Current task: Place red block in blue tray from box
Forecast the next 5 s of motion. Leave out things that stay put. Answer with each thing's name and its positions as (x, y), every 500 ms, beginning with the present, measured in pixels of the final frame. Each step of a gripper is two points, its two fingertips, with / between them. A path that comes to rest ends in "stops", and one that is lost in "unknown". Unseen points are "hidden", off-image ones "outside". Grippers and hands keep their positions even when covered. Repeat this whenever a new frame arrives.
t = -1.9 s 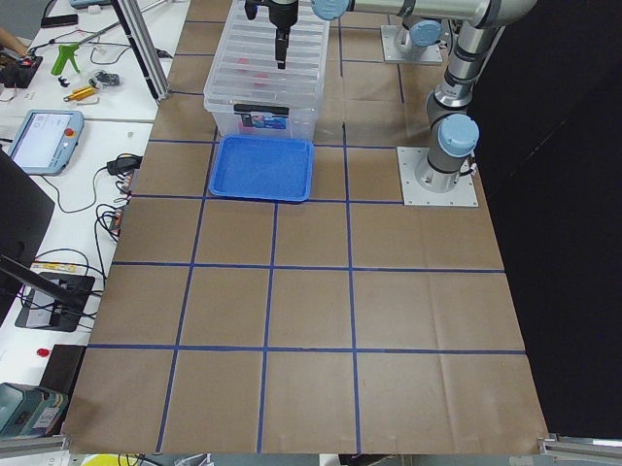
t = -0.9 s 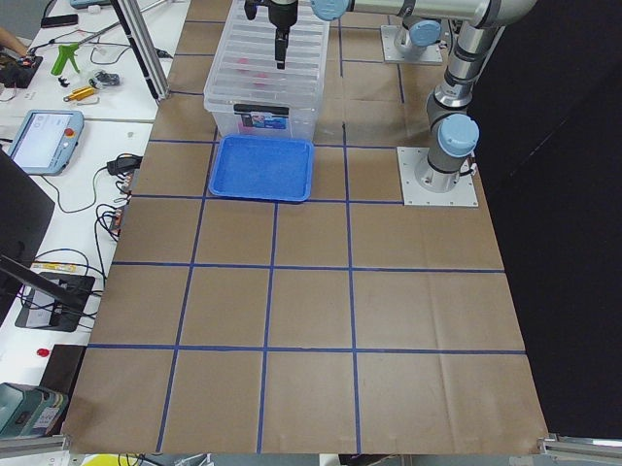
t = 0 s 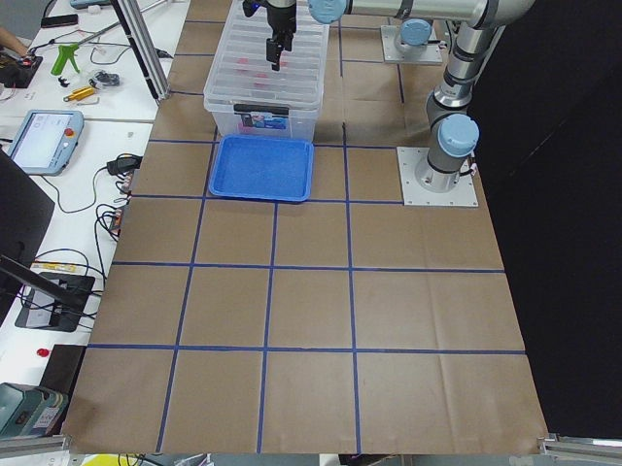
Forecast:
clear ribbed plastic lid: (269, 47) (270, 45) (271, 41) (272, 37) (272, 32) (274, 25) (275, 20) (277, 15) stops
black two-finger gripper: (275, 71)/(288, 54) (268, 71)/(294, 57) (265, 72)/(293, 62) (262, 72)/(292, 66) (259, 75)/(290, 73) (256, 85)/(287, 85) (255, 98)/(284, 99) (254, 112)/(281, 113) (256, 116)/(276, 117) (259, 113)/(273, 114) (259, 104)/(272, 105)

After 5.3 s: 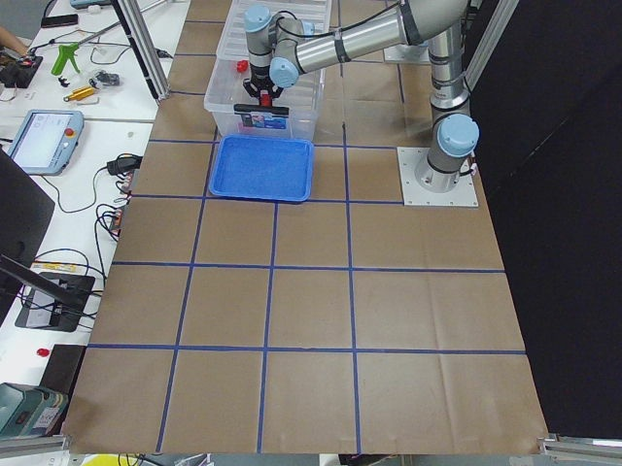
red block: (265, 99) (266, 120) (267, 140) (268, 156) (269, 160) (270, 163) stops
clear ribbed plastic lid: (277, 13) (277, 13) (277, 13) (277, 14) (276, 17) (275, 20) (274, 24) (272, 32) (271, 41) (270, 45) (269, 48)
black two-finger gripper: (259, 99)/(271, 99) (260, 120)/(272, 120) (261, 141)/(273, 141) (262, 152)/(275, 152) (262, 135)/(282, 133) (262, 119)/(289, 115) (263, 103)/(296, 98) (268, 90)/(295, 80) (275, 76)/(294, 60) (279, 72)/(290, 56) (282, 71)/(285, 56)

